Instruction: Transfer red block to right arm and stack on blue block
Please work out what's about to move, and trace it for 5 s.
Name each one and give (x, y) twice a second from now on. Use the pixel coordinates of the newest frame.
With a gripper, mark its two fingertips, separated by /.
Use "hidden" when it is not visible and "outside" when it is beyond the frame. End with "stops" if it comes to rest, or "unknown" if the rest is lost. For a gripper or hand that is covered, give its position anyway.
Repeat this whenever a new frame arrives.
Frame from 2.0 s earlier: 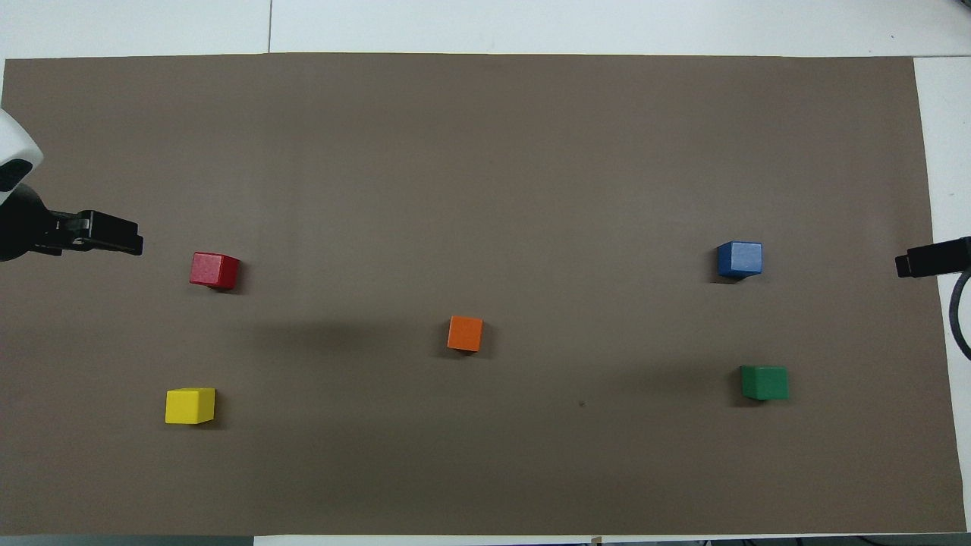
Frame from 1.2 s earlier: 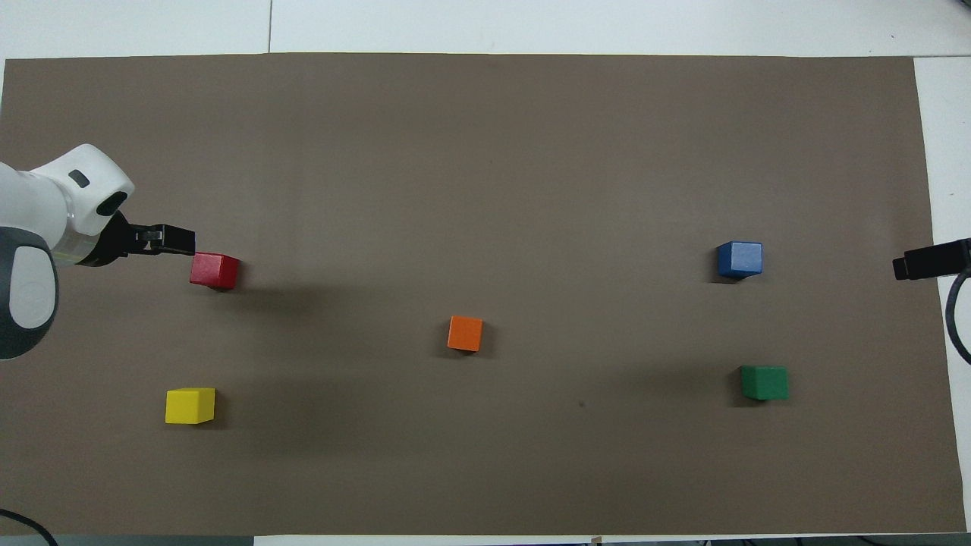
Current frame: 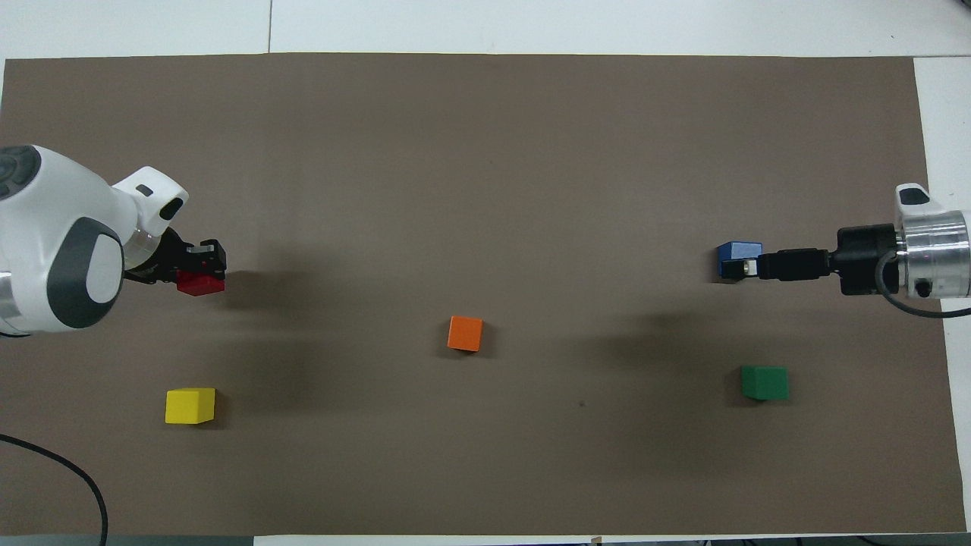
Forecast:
red block: (200, 279) (203, 283) (310, 287) (402, 280) (415, 288) (416, 286) (422, 288) (443, 300) (441, 307) (434, 302) (438, 283)
robot's left gripper: (215, 269)/(183, 275) (223, 259)/(189, 290) (334, 229)/(321, 279) (409, 254)/(406, 301) (422, 260)/(420, 307) (422, 256)/(420, 303) (422, 256)/(420, 303) (449, 272)/(447, 319) (446, 281)/(445, 326) (410, 248)/(413, 327) (253, 229)/(243, 310)
robot's right gripper: (733, 267)/(721, 268) (676, 282)/(695, 286) (603, 293)/(638, 294) (561, 292)/(601, 294) (497, 300)/(542, 304) (475, 310)/(527, 318) (444, 289)/(493, 299) (414, 286)/(464, 296) (407, 292)/(438, 298) (404, 289)/(433, 294) (400, 264)/(423, 264)

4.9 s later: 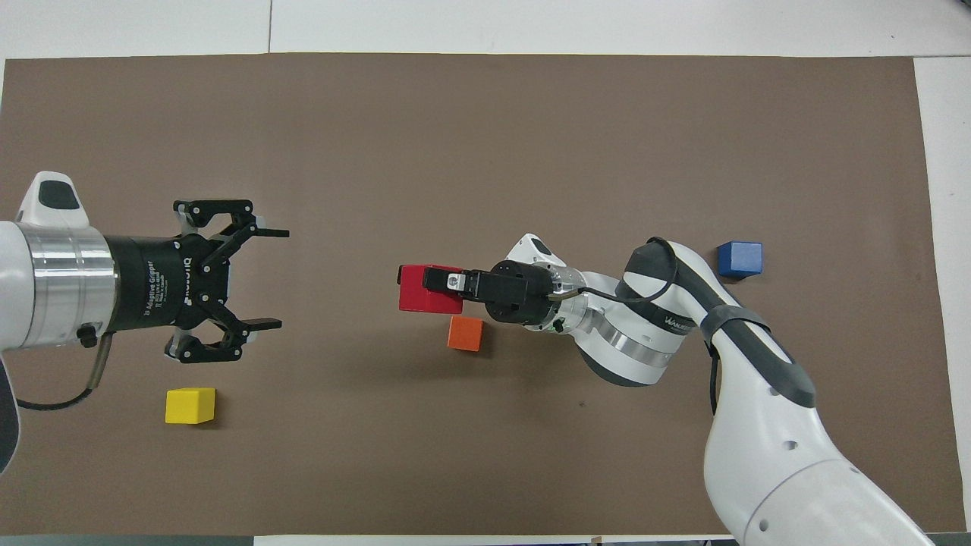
red block: (431, 290) (467, 263) (586, 275) (709, 283) (788, 286) (779, 274) (753, 260) (746, 255) stops
robot's left gripper: (279, 232)/(274, 315) (190, 234)/(140, 289) (165, 190)/(91, 212) (169, 209)/(93, 222) (187, 238)/(111, 250) (178, 241)/(104, 250) (174, 242)/(101, 247) (167, 235)/(90, 237) (166, 227)/(89, 229) stops
robot's right gripper: (400, 274)/(425, 277) (433, 251)/(440, 246) (570, 266)/(558, 266) (706, 269)/(676, 274) (800, 275)/(764, 277) (794, 263)/(758, 263) (767, 249)/(731, 247) (761, 245)/(727, 244) (760, 245)/(726, 243) (765, 246)/(722, 243) (773, 244)/(717, 241)

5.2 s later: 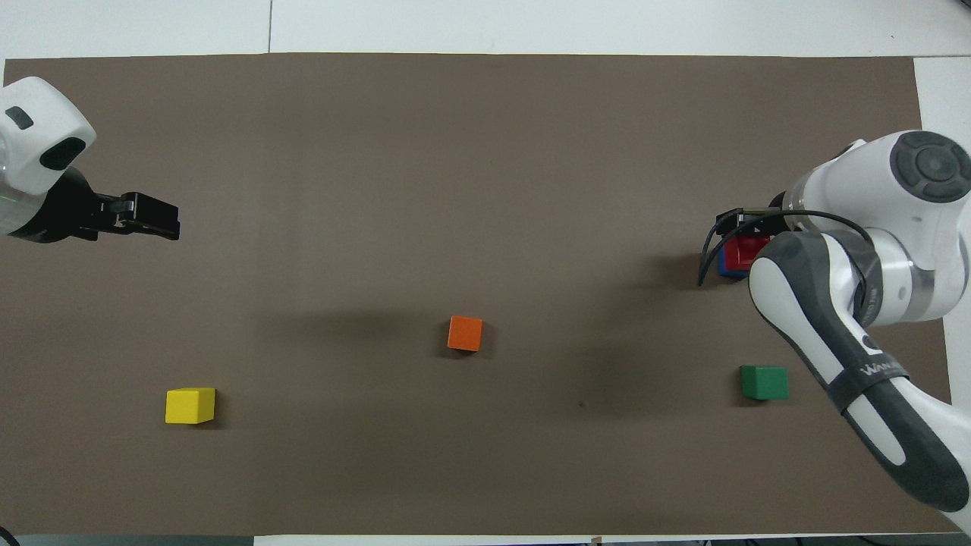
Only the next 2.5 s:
robot's right gripper: (786, 231)/(727, 229) (863, 190)/(788, 194) (956, 241)/(870, 251) outside/(908, 269) outside/(912, 254) outside/(917, 256)

